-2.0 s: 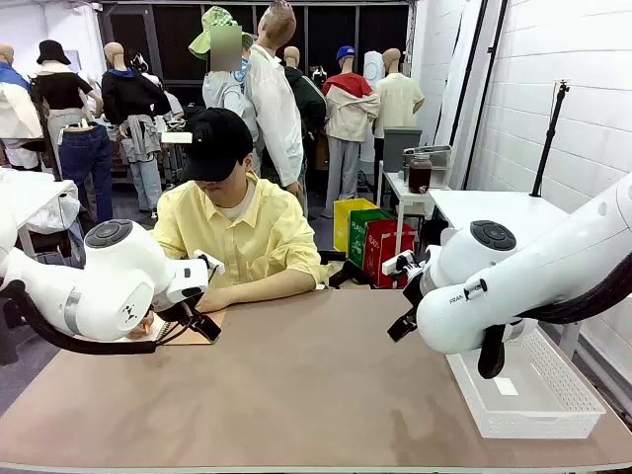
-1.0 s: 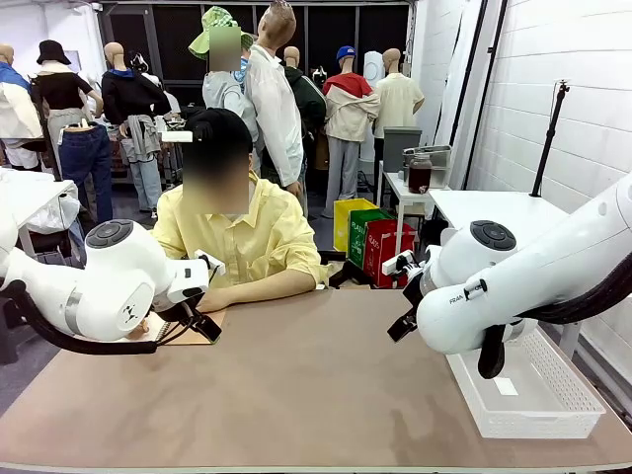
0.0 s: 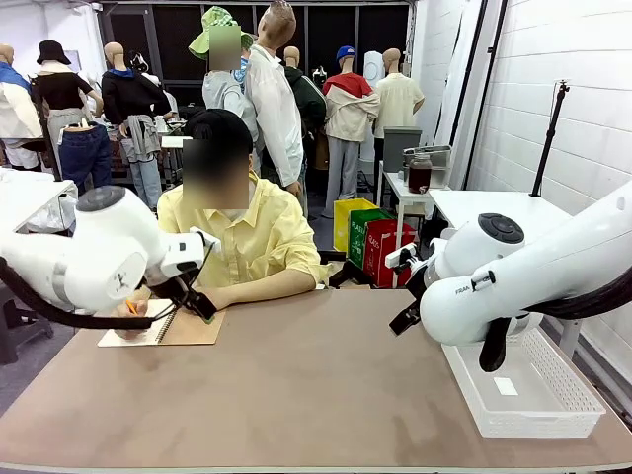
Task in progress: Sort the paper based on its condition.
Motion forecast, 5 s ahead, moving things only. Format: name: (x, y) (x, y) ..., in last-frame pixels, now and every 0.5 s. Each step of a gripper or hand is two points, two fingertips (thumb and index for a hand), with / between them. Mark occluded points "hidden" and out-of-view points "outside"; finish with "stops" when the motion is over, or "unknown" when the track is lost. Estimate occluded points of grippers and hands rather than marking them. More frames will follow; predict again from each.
hand on the right: (178, 301)/(172, 313) (176, 302)/(166, 320) (174, 302)/(160, 327) (173, 302)/(155, 333) stops
robot's left gripper: (221, 321)/(194, 304) (202, 291)/(172, 275) (194, 280)/(163, 264) (194, 274)/(163, 258) (183, 267)/(150, 252) (178, 265)/(143, 252) stops
robot's right gripper: (422, 314)/(395, 332) (425, 291)/(398, 309) (422, 257)/(395, 274) (408, 242)/(381, 259) (401, 237)/(377, 253) (393, 233)/(371, 250) stops

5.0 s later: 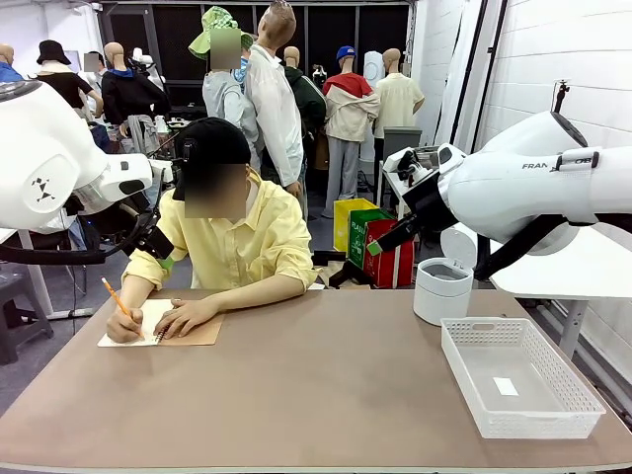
hand on the left: (138, 320)/(138, 331) (140, 320)/(140, 331) (139, 320)/(140, 331) (138, 319)/(139, 331) (137, 320)/(135, 331) (128, 319)/(128, 330) (131, 320)/(130, 331) (130, 320)/(128, 331) (128, 320)/(126, 331) (127, 319)/(125, 330) (122, 320)/(120, 330)

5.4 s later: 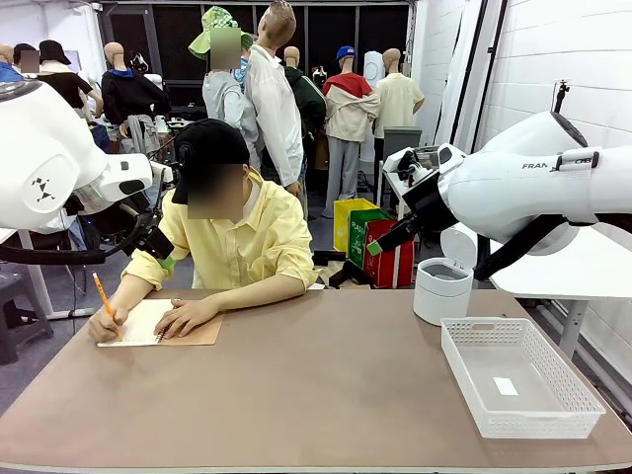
orange pencil: (108, 307) (105, 306) (103, 306) (103, 307) (104, 306) (101, 306) (99, 306) (99, 305) (92, 305) (95, 305) (105, 304)
hand on the left: (118, 321)/(117, 331) (117, 321)/(116, 331) (117, 321)/(116, 331) (117, 321)/(115, 332) (117, 321)/(115, 331) (113, 320)/(112, 331) (110, 320)/(108, 331) (109, 320)/(107, 331) (102, 320)/(100, 331) (104, 320)/(102, 331) (113, 317)/(109, 326)

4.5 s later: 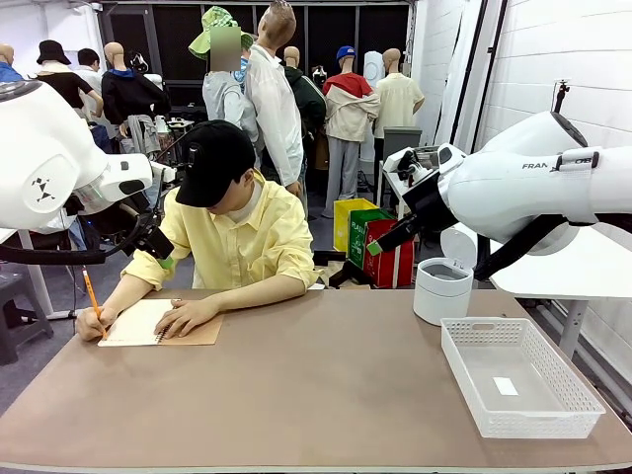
white sheet of notebook paper: (139, 322) (139, 322) (139, 322) (139, 322) (139, 321) (139, 321) (142, 318) (147, 312) (158, 300) (173, 284) (185, 273)
orange pencil: (95, 305) (105, 304) (169, 300) (230, 306) (237, 313) (243, 319) stops
hand on the left: (104, 320)/(102, 331) (113, 317)/(109, 326) (150, 307)/(142, 312) (145, 317)/(137, 325) (148, 318)/(142, 328) (151, 319)/(146, 332) (156, 321)/(150, 333) (163, 321)/(156, 332) (185, 304)/(178, 315) (207, 283)/(203, 295) (220, 268)/(217, 279)
hand on the right: (173, 302)/(154, 334) (173, 299)/(158, 328) (183, 290)/(185, 307) (228, 299)/(231, 307) (233, 305)/(237, 312) (238, 310)/(243, 317) (209, 311)/(207, 327) (185, 314)/(177, 336) (182, 315)/(173, 335) stops

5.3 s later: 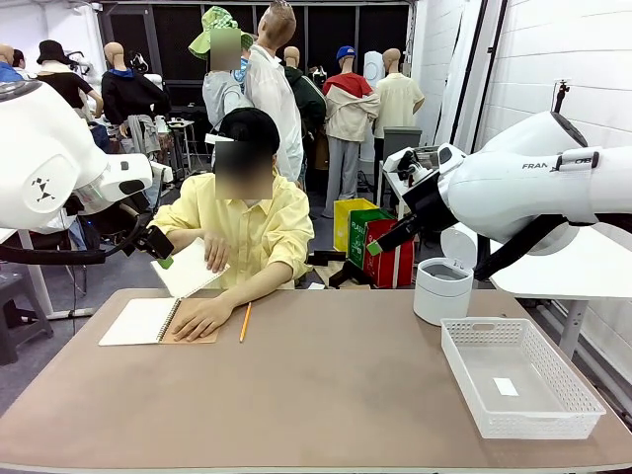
white sheet of notebook paper: (190, 269) (200, 262) (211, 255) (229, 259) (231, 262) (238, 252) (270, 264) (299, 285) (307, 292) stops
hand on the left: (223, 260)/(220, 272) (215, 250)/(217, 257) (208, 241)/(214, 242) (218, 241)/(229, 241) (204, 246)/(214, 253) (195, 262)/(200, 271) (194, 272)/(197, 279) (193, 271)/(197, 279) (193, 271)/(196, 279) (194, 271)/(197, 279) (199, 270)/(198, 279)
hand on the right: (183, 314)/(173, 333) (214, 289)/(201, 307) (246, 265)/(229, 282) (259, 264)/(244, 277) (257, 266)/(244, 279) (263, 263)/(260, 267) (289, 271)/(288, 276) (312, 284)/(307, 294) (317, 289)/(310, 298) stops
robot's right gripper: (393, 233)/(371, 250) (393, 233)/(371, 250) (393, 233)/(371, 250) (393, 233)/(371, 250) (393, 233)/(371, 250) (393, 233)/(371, 250) (393, 233)/(371, 250) (393, 233)/(371, 250) (405, 263)/(378, 268) (401, 292)/(371, 285) (403, 292)/(373, 285)

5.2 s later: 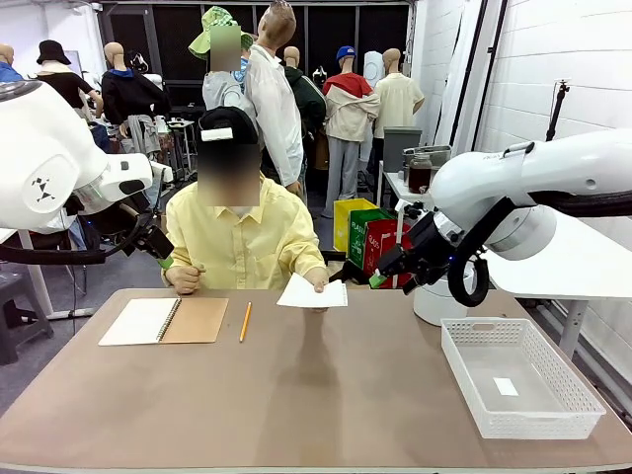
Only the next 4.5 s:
white sheet of notebook paper: (312, 292) (314, 292) (319, 293) (320, 293) (320, 293) (322, 294) (332, 294) (379, 294) (425, 300) (468, 323)
orange pencil: (246, 322) (246, 322) (246, 322) (246, 322) (246, 322) (246, 322) (246, 322) (244, 322) (215, 296) (156, 292)
hand on the left: (200, 270)/(199, 278) (206, 276)/(203, 284) (207, 276)/(203, 284) (206, 276)/(203, 284) (207, 277)/(203, 284) (208, 278)/(203, 284) (210, 278)/(204, 284) (214, 277)/(209, 282) (206, 276)/(201, 284) (166, 298)/(163, 309)
hand on the right: (319, 290)/(312, 299) (320, 289)/(314, 299) (323, 289)/(316, 300) (323, 289)/(316, 300) (323, 289)/(316, 300) (323, 288)/(316, 300) (313, 291)/(307, 302) (261, 308)/(264, 313) (216, 286)/(220, 292) (182, 287)/(176, 303)
robot's right gripper: (403, 293)/(373, 285) (382, 313)/(357, 287) (373, 324)/(354, 290) (361, 320)/(345, 284) (353, 317)/(342, 291) (344, 304)/(341, 298) (344, 296)/(343, 295) (384, 275)/(384, 274) (431, 280)/(430, 279) (480, 305)/(480, 304)

